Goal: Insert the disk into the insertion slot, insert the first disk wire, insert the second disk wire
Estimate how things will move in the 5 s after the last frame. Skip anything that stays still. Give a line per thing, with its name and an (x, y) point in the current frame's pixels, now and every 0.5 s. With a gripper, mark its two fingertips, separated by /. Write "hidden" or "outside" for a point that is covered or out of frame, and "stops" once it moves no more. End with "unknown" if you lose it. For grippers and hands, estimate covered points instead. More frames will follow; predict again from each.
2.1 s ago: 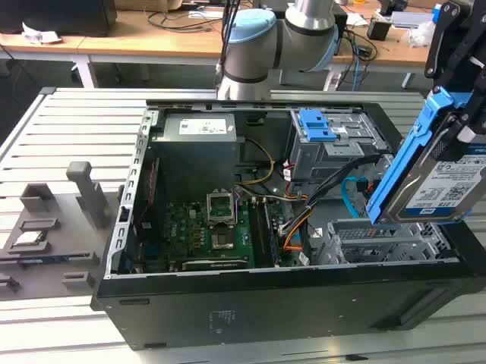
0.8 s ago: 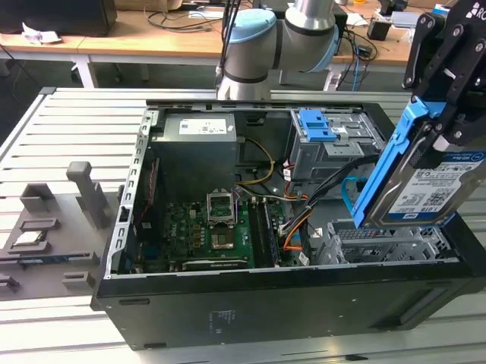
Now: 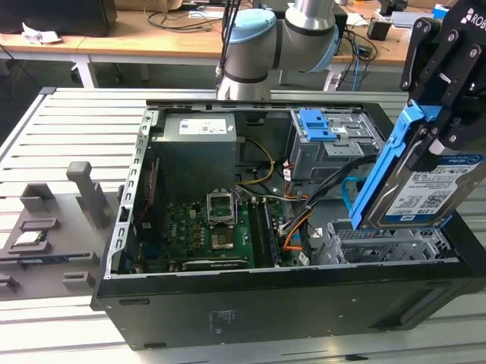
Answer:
hard disk in blue caddy: (422, 170) (418, 173) (415, 176) (410, 179) (406, 182) (402, 185) (399, 187) (396, 192) (394, 195) (391, 199) (387, 206)
black Robotiq gripper: (419, 169)/(415, 159) (415, 173)/(410, 163) (410, 176)/(406, 166) (406, 179)/(401, 169) (401, 182)/(397, 172) (396, 184)/(392, 174) (393, 187)/(389, 177) (390, 192)/(386, 182) (388, 196)/(384, 187) (385, 200)/(381, 190) (384, 203)/(378, 191)

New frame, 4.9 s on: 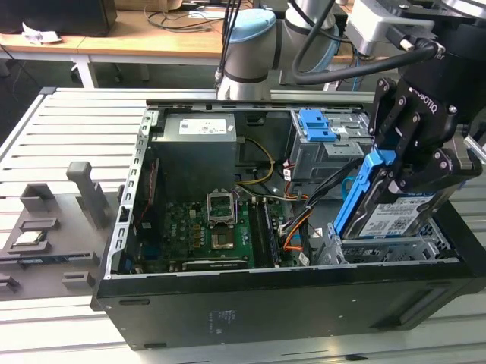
hard disk in blue caddy: (390, 201) (374, 229) (368, 240) stops
black Robotiq gripper: (384, 202)/(380, 193) (385, 207)/(372, 182) (385, 207)/(369, 182) (383, 204)/(370, 187) (381, 202)/(371, 189) (380, 201)/(372, 190) (378, 199)/(372, 191) (376, 198)/(373, 193) (376, 197)/(374, 193) (386, 196)/(383, 192) (398, 193)/(396, 189)

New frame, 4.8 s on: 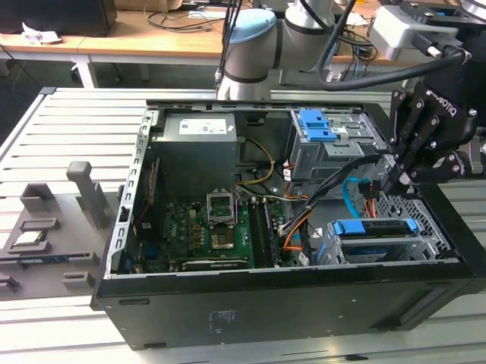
black Robotiq gripper: (393, 194)/(391, 190) (405, 191)/(402, 187) (413, 187)/(411, 184) (415, 185)/(413, 182) (417, 184)/(414, 180) (416, 184)/(414, 180) (413, 184)/(411, 180) (407, 183)/(405, 180) (401, 182)/(398, 178) (396, 181)/(393, 177) (392, 180)/(390, 176)

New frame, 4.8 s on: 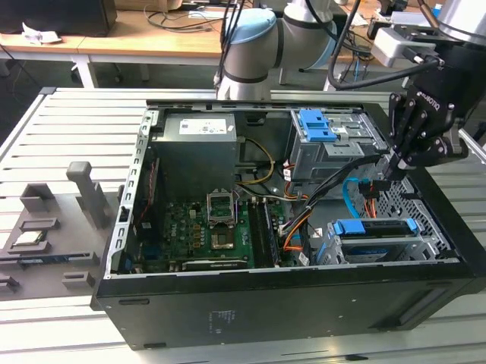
black Robotiq gripper: (393, 180)/(390, 176) (391, 179)/(389, 175) (390, 180)/(387, 175) (390, 183)/(385, 176) (389, 187)/(383, 177) (389, 190)/(380, 177) (388, 193)/(379, 178) (387, 193)/(379, 182) (384, 191)/(381, 187) (386, 196)/(384, 191) (389, 202)/(387, 197)

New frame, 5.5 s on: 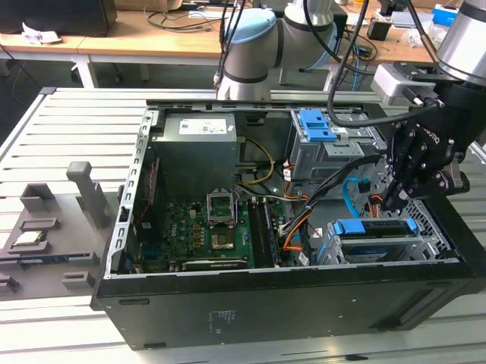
black Robotiq gripper: (393, 209)/(390, 205) (396, 217)/(394, 213) (397, 222)/(395, 217) (396, 223)/(394, 218) (396, 223)/(394, 219) (396, 224)/(394, 219) (396, 224)/(394, 219) (396, 224)/(394, 219) (404, 211)/(401, 206) (412, 197)/(409, 192) (413, 193)/(410, 188)

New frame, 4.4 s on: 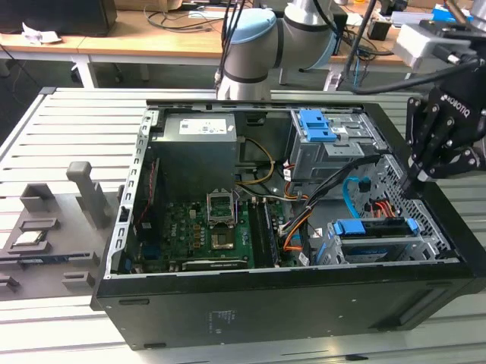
black Robotiq gripper: (412, 198)/(409, 193) (413, 194)/(410, 189) (414, 190)/(411, 184) (415, 187)/(412, 182) (416, 189)/(409, 178) (407, 189)/(397, 175) (382, 189)/(373, 175) (370, 189)/(361, 176) (364, 190)/(359, 182) (361, 192)/(359, 187) (362, 195)/(360, 190)

